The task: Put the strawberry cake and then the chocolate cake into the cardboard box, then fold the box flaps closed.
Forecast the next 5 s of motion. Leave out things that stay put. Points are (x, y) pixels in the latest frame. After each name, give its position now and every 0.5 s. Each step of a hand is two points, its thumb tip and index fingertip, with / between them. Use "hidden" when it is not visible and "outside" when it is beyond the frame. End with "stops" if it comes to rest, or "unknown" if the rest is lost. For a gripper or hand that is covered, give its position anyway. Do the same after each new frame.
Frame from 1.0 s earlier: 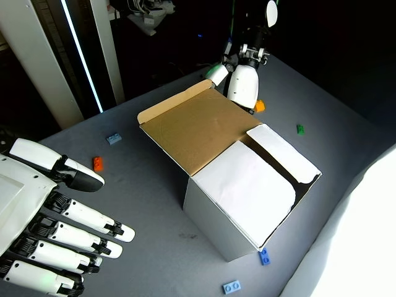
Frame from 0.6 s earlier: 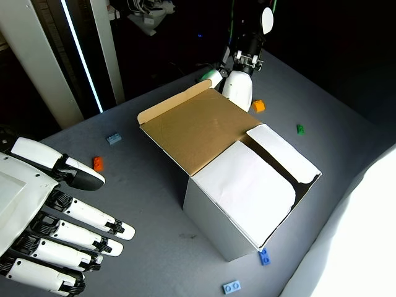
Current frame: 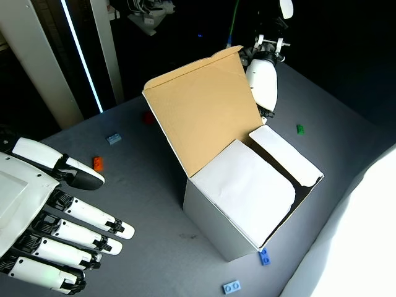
white cardboard box: (235, 158) (242, 160) (235, 158) (238, 158) (247, 170) (252, 177) (255, 183) (256, 188) (254, 189) stops
left robot hand: (103, 181)/(134, 232) (104, 180)/(134, 231) (103, 179)/(134, 229) (105, 177)/(134, 225) (105, 177)/(135, 225) (105, 177)/(135, 225) (105, 177)/(136, 225) (105, 177)/(135, 225) (106, 174)/(137, 223) (109, 169)/(140, 220) (107, 170)/(138, 221)
right robot hand: (210, 88)/(233, 135) (216, 82)/(242, 131) (214, 74)/(234, 121) (216, 57)/(236, 111) (216, 54)/(235, 108) (223, 56)/(243, 108) (233, 67)/(256, 117) (225, 83)/(251, 133) (213, 99)/(239, 149) (210, 114)/(236, 163) (211, 112)/(236, 161)

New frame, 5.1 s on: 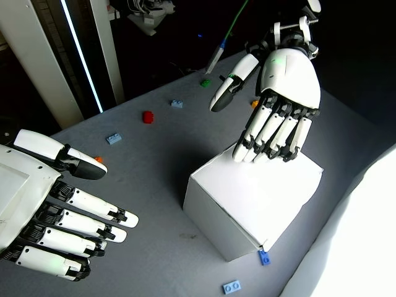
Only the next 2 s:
left robot hand: (106, 171)/(137, 221) (103, 172)/(125, 219) (101, 171)/(107, 215) (99, 171)/(90, 210) (97, 173)/(88, 207)
right robot hand: (212, 111)/(236, 160) (227, 81)/(251, 129) (233, 55)/(259, 95) (225, 37)/(253, 64) (220, 28)/(247, 54)

